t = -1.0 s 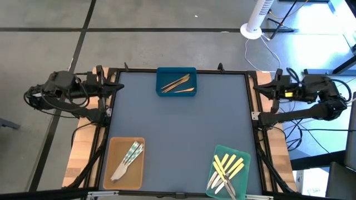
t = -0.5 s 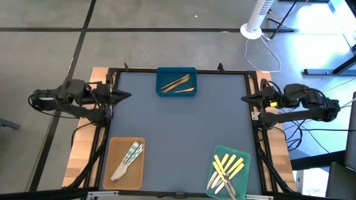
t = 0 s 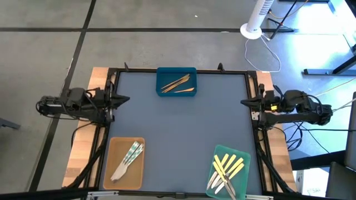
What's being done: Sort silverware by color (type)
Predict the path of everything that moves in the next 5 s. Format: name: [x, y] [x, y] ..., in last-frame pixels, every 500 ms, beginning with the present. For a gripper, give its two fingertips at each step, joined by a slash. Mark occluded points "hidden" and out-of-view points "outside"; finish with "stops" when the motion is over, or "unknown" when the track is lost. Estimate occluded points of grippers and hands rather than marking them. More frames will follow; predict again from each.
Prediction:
robot's left gripper: [130, 98]/[130, 98] [132, 102]/[132, 102] [136, 106]/[136, 106] [138, 107]/[138, 107] [139, 107]/[139, 107] [139, 107]/[139, 107] [141, 111]/[141, 111] stops
robot's right gripper: [240, 102]/[240, 102] [234, 108]/[234, 108] [229, 113]/[229, 113] [226, 114]/[226, 114] [223, 116]/[223, 116] [221, 113]/[221, 113] stops

